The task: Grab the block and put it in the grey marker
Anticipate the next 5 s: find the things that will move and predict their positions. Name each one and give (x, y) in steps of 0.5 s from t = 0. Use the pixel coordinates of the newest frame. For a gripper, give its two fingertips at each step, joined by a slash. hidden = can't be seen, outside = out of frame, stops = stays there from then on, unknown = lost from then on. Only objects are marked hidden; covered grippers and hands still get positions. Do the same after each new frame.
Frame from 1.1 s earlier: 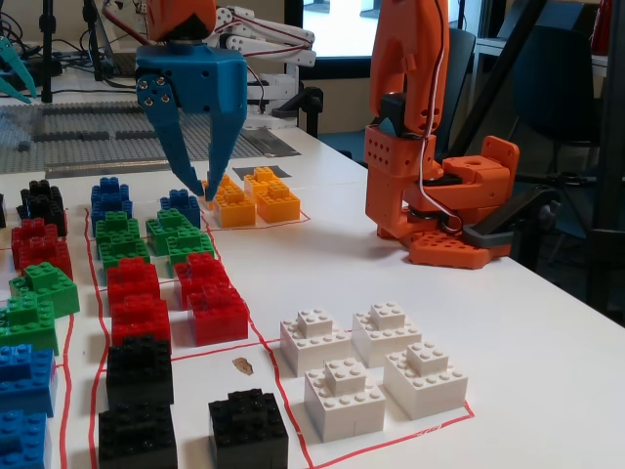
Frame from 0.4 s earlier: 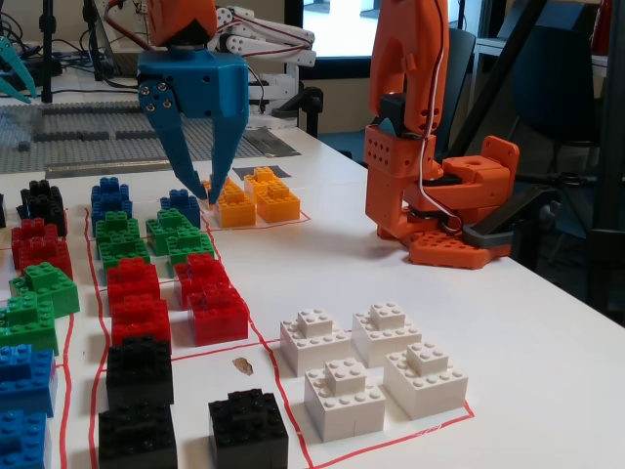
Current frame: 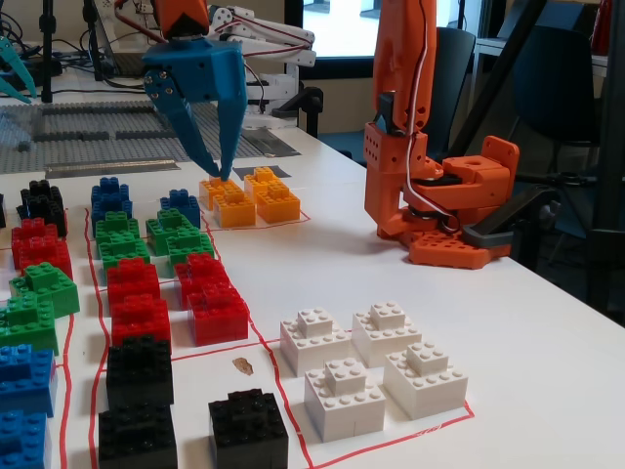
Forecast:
blue block: (181, 209) (181, 209) (181, 209) (181, 209) (181, 209) (181, 209) (181, 209) (183, 209) (184, 191) (175, 147) (186, 116)
gripper: (220, 182)/(220, 182) (201, 151)/(201, 151) (204, 153)/(170, 153) (213, 174)/(170, 179) (215, 188)/(174, 193) (213, 200)/(173, 206) (206, 206)/(164, 211) (211, 215)/(174, 220) (203, 211)/(179, 213) (190, 174)/(163, 175) (206, 126)/(181, 125)

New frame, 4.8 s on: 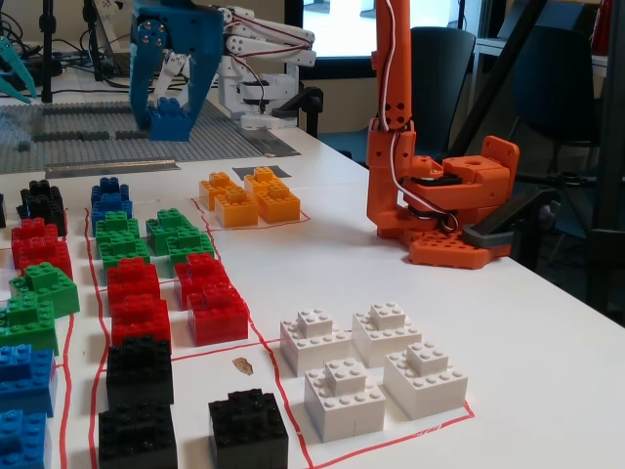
blue block: (170, 121) (209, 109) (258, 126) (267, 146) (262, 159) (257, 164) stops
blue block: (18, 446) (18, 446) (18, 446) (18, 446) (18, 446) (26, 445) (30, 445) stops
gripper: (188, 136)/(161, 135) (223, 121)/(201, 119) (268, 135)/(249, 135) (282, 158)/(263, 159) (274, 167)/(254, 168) (275, 165)/(232, 168) (273, 141)/(228, 144) (236, 125)/(234, 125) (212, 166)/(212, 166) (198, 172)/(198, 172) (211, 174)/(211, 174)

